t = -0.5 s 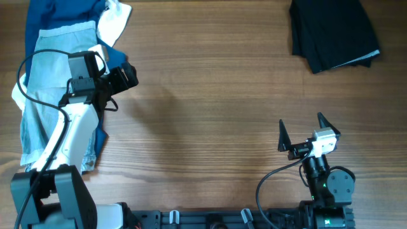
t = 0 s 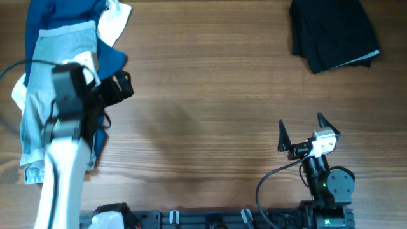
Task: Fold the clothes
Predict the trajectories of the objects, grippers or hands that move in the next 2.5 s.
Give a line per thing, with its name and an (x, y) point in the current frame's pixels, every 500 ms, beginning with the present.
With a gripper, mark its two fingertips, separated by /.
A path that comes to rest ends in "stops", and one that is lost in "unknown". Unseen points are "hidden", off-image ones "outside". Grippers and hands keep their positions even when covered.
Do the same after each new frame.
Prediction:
robot's left gripper: (98, 86)/(128, 76) (93, 109)/(126, 107) (100, 120)/(132, 119) (103, 123)/(134, 122) stops

